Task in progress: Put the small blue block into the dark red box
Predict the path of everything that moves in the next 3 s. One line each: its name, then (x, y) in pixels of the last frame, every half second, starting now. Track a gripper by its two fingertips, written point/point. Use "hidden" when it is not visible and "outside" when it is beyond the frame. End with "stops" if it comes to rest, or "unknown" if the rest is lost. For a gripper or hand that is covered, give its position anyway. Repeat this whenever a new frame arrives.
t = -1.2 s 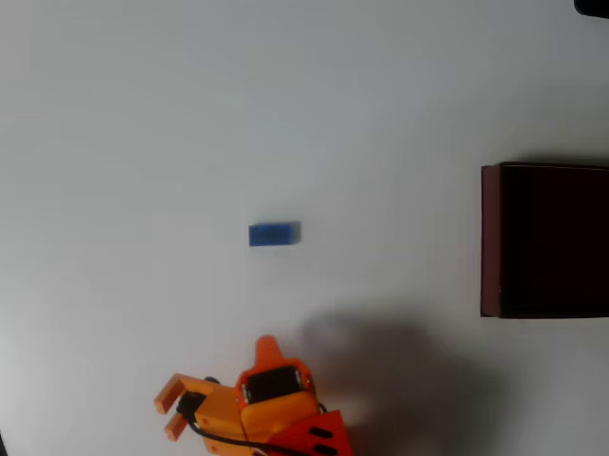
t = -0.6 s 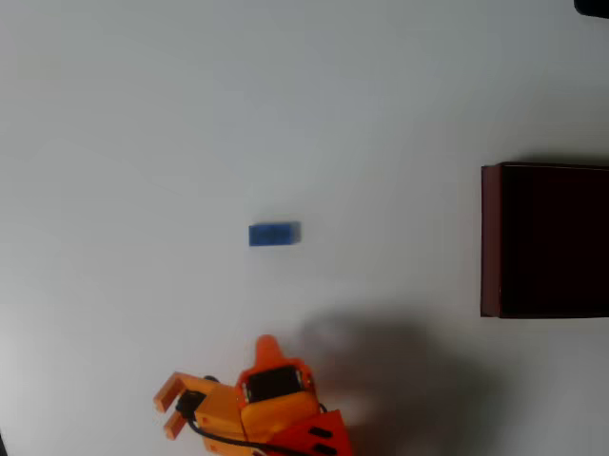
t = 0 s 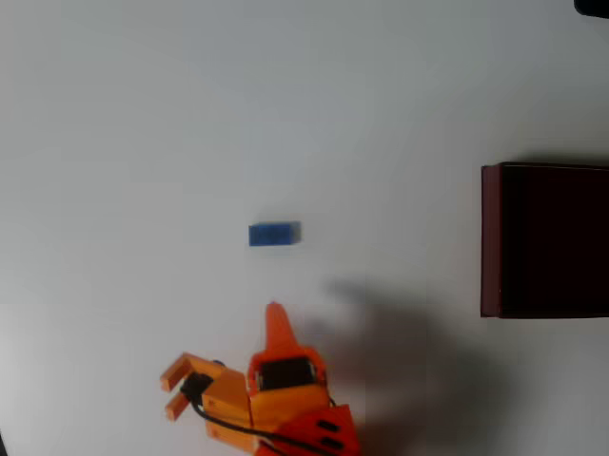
small blue block: (270, 235) hidden hidden hidden hidden (493, 259) hidden
orange robot gripper: (274, 304)/(275, 311) (266, 261)/(273, 287) (258, 218)/(272, 264) (268, 216)/(276, 252) (282, 225)/(284, 247) (420, 241)/(412, 263) (539, 240)/(525, 259)

